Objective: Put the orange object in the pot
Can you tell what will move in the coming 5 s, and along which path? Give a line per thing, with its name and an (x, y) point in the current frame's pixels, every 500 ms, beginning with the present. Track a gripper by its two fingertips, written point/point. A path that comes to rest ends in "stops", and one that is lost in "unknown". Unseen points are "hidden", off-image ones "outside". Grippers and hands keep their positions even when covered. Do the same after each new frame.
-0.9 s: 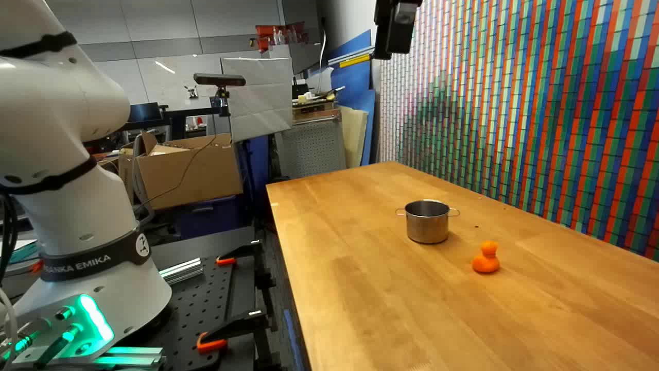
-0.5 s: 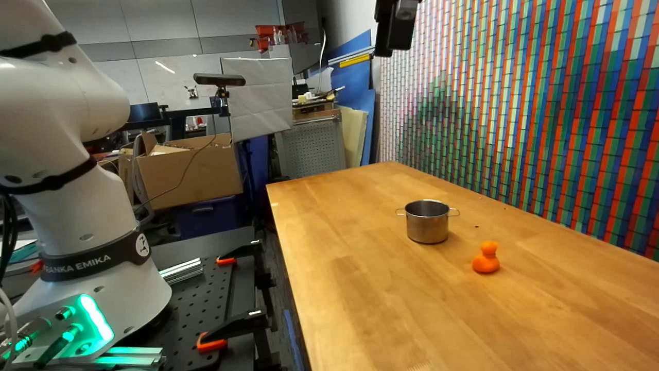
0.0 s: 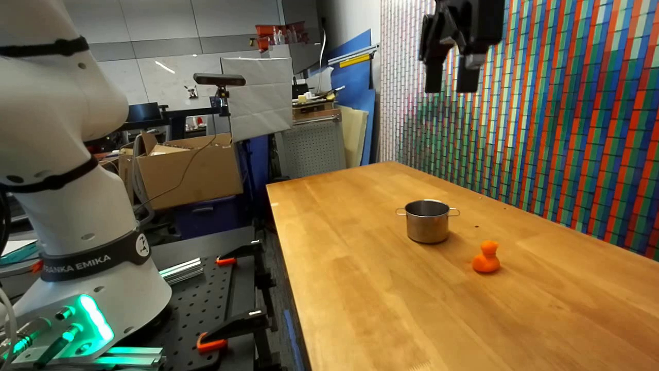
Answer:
orange rubber duck: (486, 259) (486, 259) (486, 259) (486, 259) (488, 260) (493, 258) (497, 234) (478, 195) (438, 175) (421, 183) hidden
gripper: (470, 95)/(436, 96) (507, 167)/(468, 157) (501, 215)/(464, 198) (511, 238)/(471, 220) (503, 266)/(479, 253) (496, 269)/(484, 261) (512, 249)/(499, 243) (487, 196)/(475, 192) (440, 180)/(432, 174) (422, 190)/(415, 184) (437, 199)/(419, 186)

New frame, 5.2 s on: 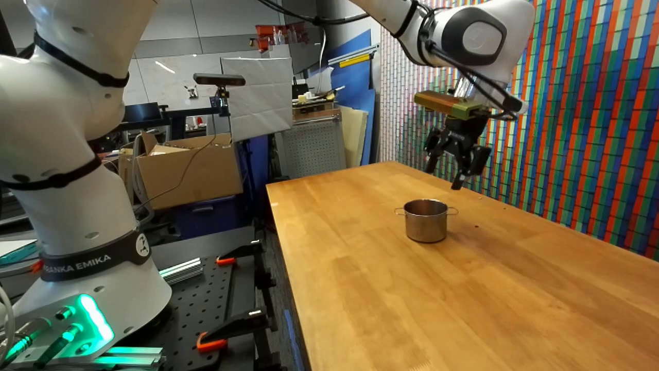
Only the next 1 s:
gripper: (454, 190)/(430, 175) (516, 123)/(474, 117) (547, 61)/(494, 66)

